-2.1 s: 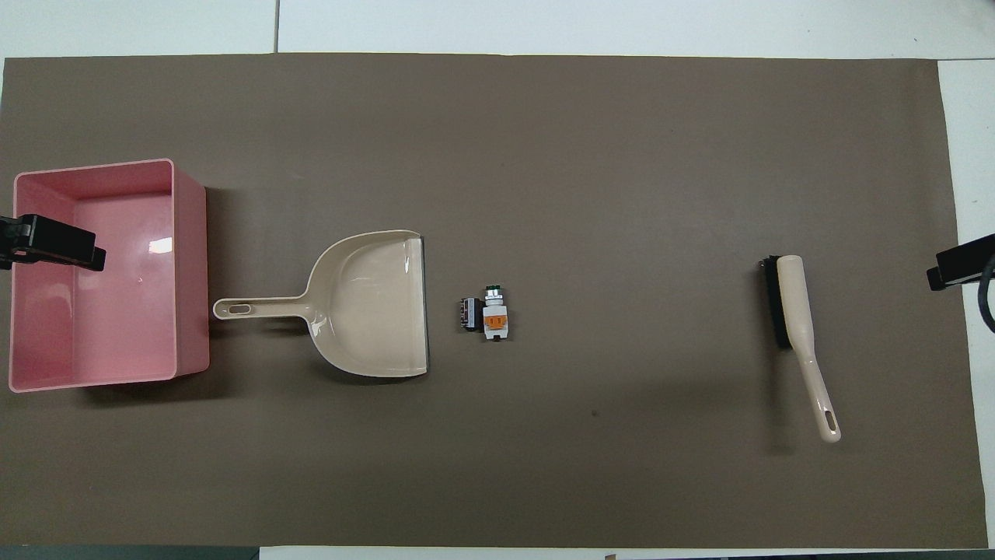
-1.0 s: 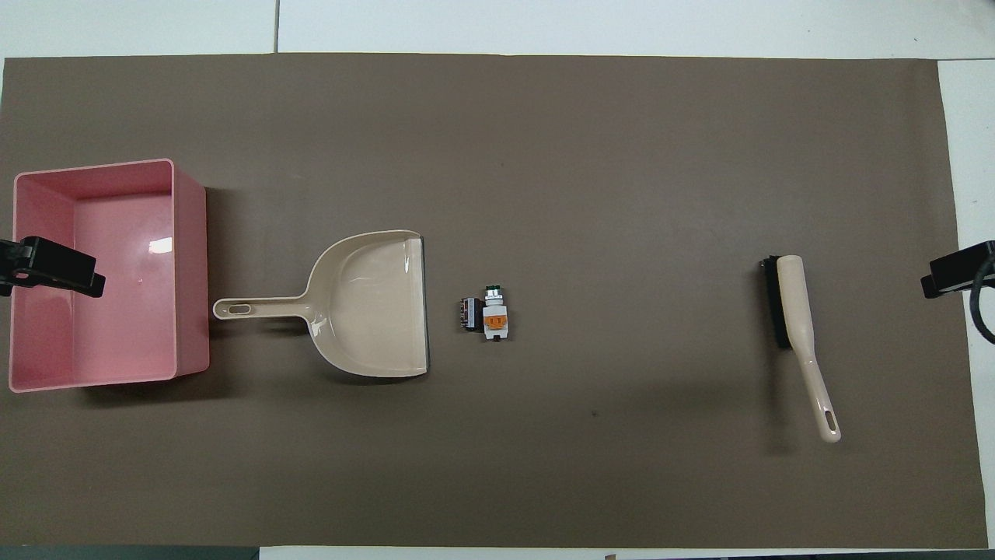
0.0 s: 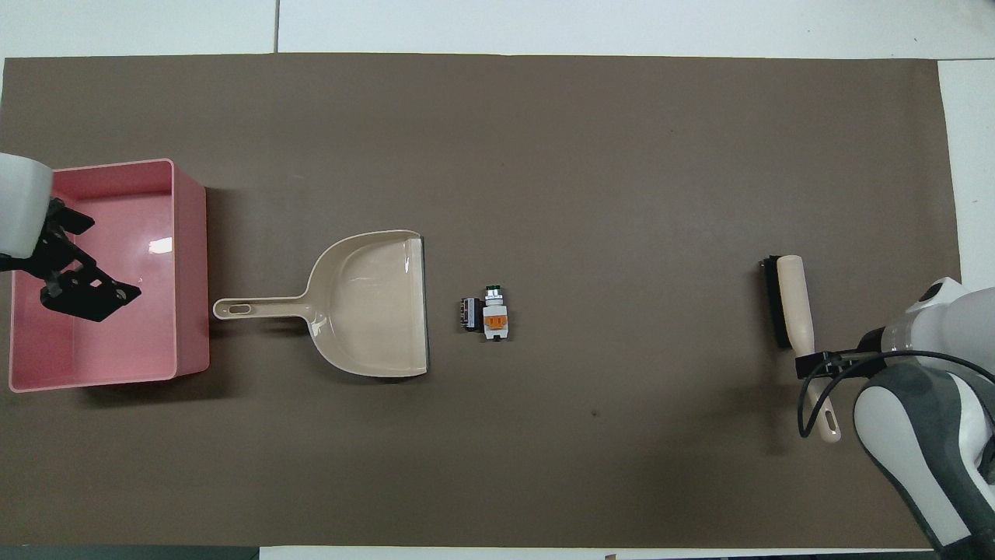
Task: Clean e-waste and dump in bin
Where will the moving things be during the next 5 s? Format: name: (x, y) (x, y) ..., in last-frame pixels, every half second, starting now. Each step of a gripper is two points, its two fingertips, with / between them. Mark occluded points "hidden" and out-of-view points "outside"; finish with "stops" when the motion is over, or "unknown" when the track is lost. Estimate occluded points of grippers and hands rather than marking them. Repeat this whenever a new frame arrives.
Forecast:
beige dustpan: (351, 305) (351, 305) (351, 305) (351, 305) (351, 305) (351, 297) (354, 283) (371, 302) (385, 310) (389, 320) (390, 322)
beige hand brush: (798, 336) (798, 336) (798, 336) (798, 336) (799, 335) (776, 328) (712, 317) (631, 325) (590, 333) (559, 339) (547, 337)
robot's left gripper: (117, 288)/(69, 225) (199, 303)/(190, 235) (270, 318)/(265, 259) (285, 326)/(281, 270) (288, 333)/(281, 281) (289, 312)/(286, 293) (288, 291)/(286, 270) (307, 307)/(307, 287) (316, 311)/(317, 291) (320, 322)/(321, 301) (320, 323)/(322, 303)
robot's right gripper: (865, 368)/(804, 370) (850, 371)/(794, 372) (840, 378)/(793, 380) (831, 381)/(796, 382) (819, 382)/(803, 382) (822, 372)/(805, 374) (738, 365)/(720, 369) (652, 378)/(634, 381) (617, 386)/(600, 387) (577, 390)/(561, 392) (561, 386)/(545, 387)

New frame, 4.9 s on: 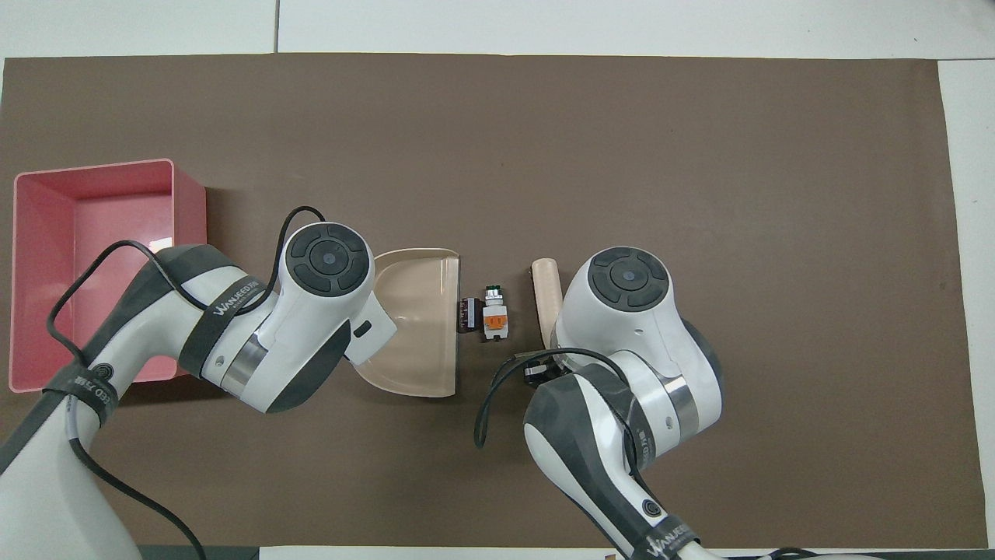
beige dustpan: (390, 322) (390, 324) (390, 324) (390, 324) (390, 324) (390, 324) (387, 321) (378, 315) (349, 301) (261, 271) (119, 255)
beige hand brush: (554, 338) (530, 336) (509, 342) (491, 342) (470, 339) (456, 341) (465, 338) (541, 315) (658, 301) (777, 310) (796, 318)
black capacitor: (471, 314) (471, 314) (463, 314) (447, 313) (412, 310) (414, 308) (399, 306) (393, 299) (368, 284) (268, 256) (103, 248)
grey push-button switch with orange label: (494, 314) (494, 314) (485, 316) (467, 316) (447, 311) (432, 311) (419, 312) (412, 305) (388, 291) (303, 260) (157, 245)
robot's left gripper: (321, 323)/(322, 302) (320, 323)/(321, 303) (319, 325)/(321, 304) (318, 325)/(320, 305) (318, 325)/(319, 305) (317, 325)/(319, 305) (316, 323)/(317, 303) (308, 312)/(310, 292) (286, 299)/(288, 278) (188, 272)/(191, 250) (12, 280)/(12, 256)
robot's right gripper: (570, 386)/(554, 388) (541, 385)/(525, 386) (520, 395)/(504, 395) (499, 394)/(483, 395) (474, 393)/(458, 393) (455, 395)/(438, 394) (444, 399)/(428, 397) (516, 380)/(498, 380) (693, 346)/(674, 347) (812, 360)/(794, 360) (816, 361)/(799, 361)

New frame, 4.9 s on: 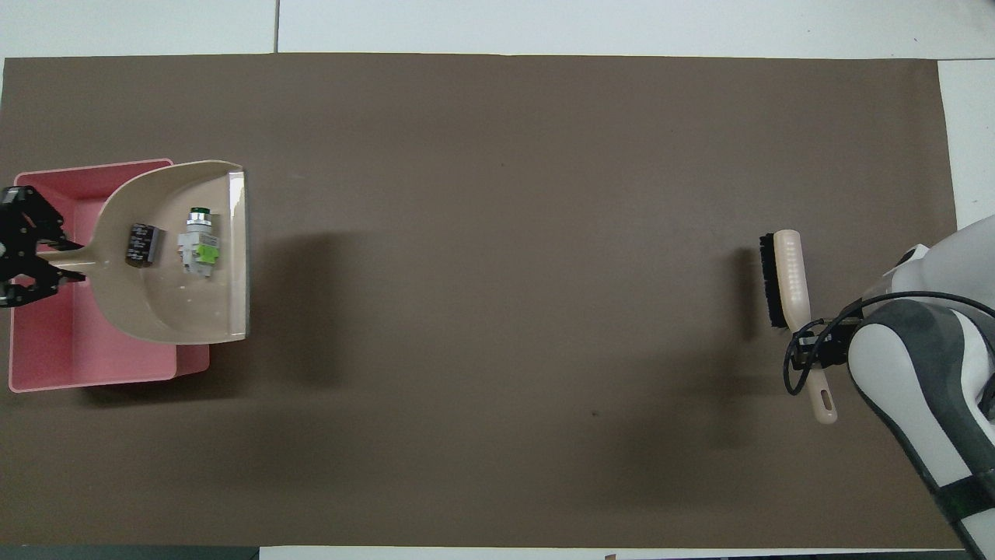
beige dustpan: (155, 254) (23, 258) (22, 258) (20, 262) (16, 266) (152, 283) (304, 294) (359, 291) (389, 288) (400, 288) (401, 288)
black capacitor: (143, 244) (2, 257) (88, 259) (142, 262) hidden hidden hidden (75, 238) (75, 238) (75, 238) hidden
grey push-button switch with orange label: (199, 243) (48, 250) hidden hidden hidden hidden hidden hidden hidden hidden hidden
robot's left gripper: (69, 272)/(69, 249) outside outside outside outside (26, 277)/(32, 250) (227, 294)/(230, 272) (297, 290)/(299, 270) (327, 289)/(328, 269) (334, 296)/(334, 264) (271, 307)/(241, 258)
robot's right gripper: (815, 361)/(798, 362) (821, 367)/(804, 367) (816, 369)/(800, 369) (831, 367)/(790, 367) (864, 346)/(801, 346) (940, 290)/(863, 291) outside/(955, 273) outside/(938, 259) outside/(941, 258) outside/(943, 257) outside/(948, 254)

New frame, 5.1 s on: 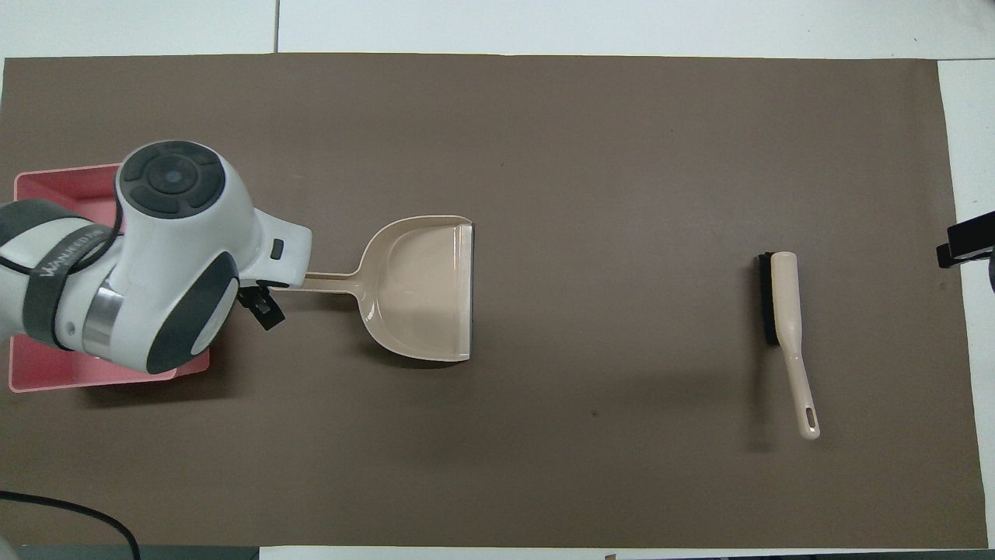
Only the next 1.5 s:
robot's left gripper: (262, 306)/(225, 259) (210, 267)/(146, 251) (110, 226)/(30, 218) (81, 248)/outside

